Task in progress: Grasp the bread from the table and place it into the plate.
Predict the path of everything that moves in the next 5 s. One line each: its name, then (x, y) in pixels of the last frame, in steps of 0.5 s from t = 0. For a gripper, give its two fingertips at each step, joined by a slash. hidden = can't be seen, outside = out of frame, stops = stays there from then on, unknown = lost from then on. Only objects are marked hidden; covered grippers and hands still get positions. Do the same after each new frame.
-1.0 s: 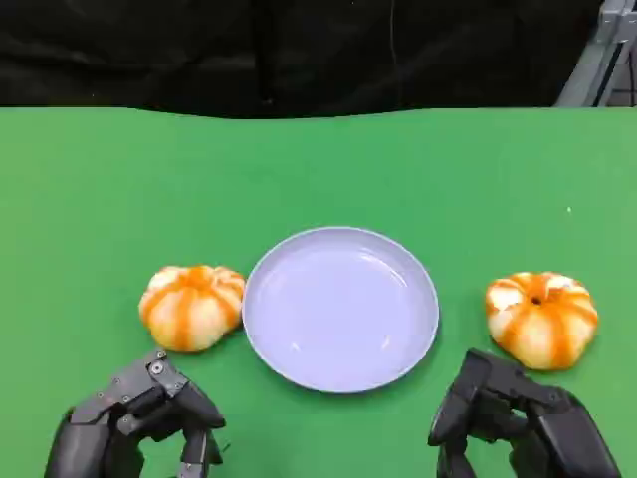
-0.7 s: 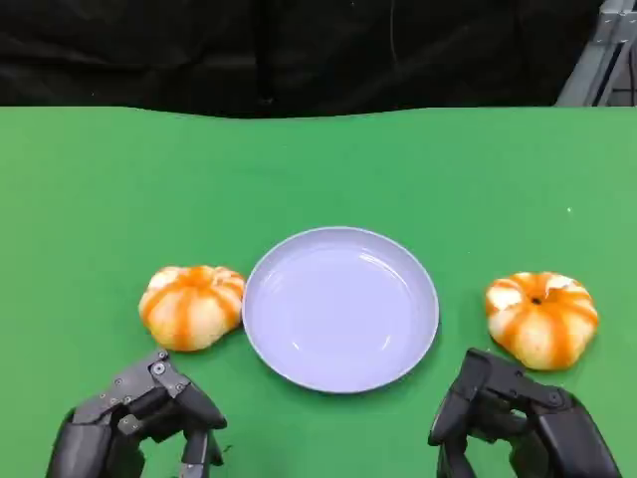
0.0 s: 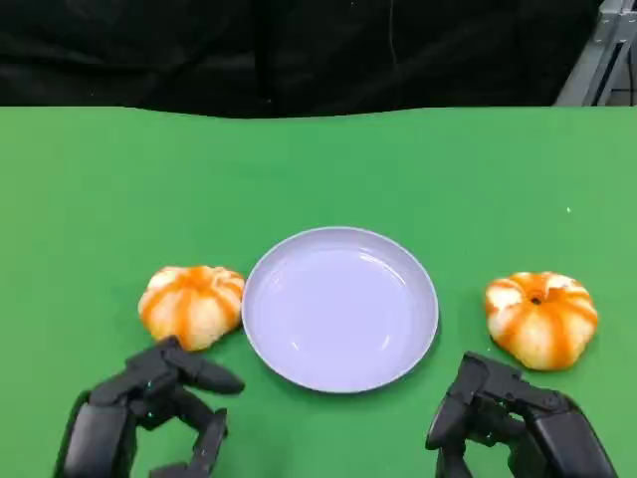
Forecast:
orange-striped round bread: (193, 307) (193, 307) (193, 307) (191, 306) (201, 264) (214, 212) (313, 237) (340, 321) (340, 328) (340, 336) (340, 336)
left gripper: (224, 418)/(242, 386) (230, 379)/(222, 282) (218, 345)/(221, 249) (202, 338)/(210, 271) (213, 298)/(217, 236) (231, 249)/(228, 186) (318, 278)/(327, 207) (328, 324)/(356, 236) (329, 319)/(340, 217) (329, 315)/(324, 198) (290, 367)/(287, 277)
right gripper: (440, 475)/(429, 445) (439, 476)/(427, 447) (441, 476)/(430, 449) (437, 476)/(426, 457) (436, 476)/(424, 456) (435, 476)/(423, 453) (438, 476)/(426, 458) (438, 476)/(427, 461) stops

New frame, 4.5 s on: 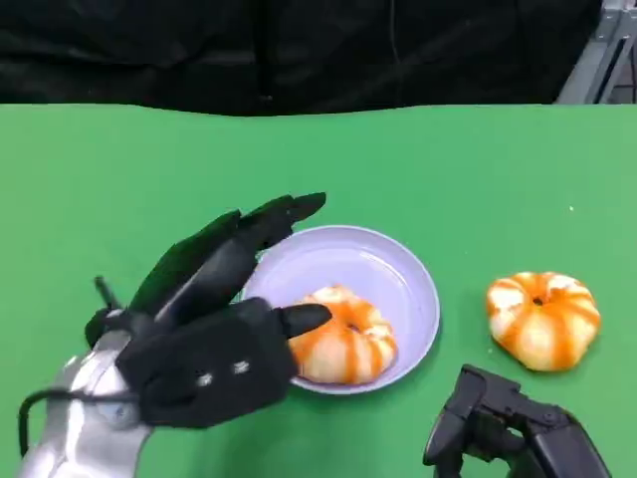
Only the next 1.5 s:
left gripper: (329, 315)/(324, 198) (290, 367)/(287, 277) (251, 420)/(250, 356) (212, 472)/(213, 434)

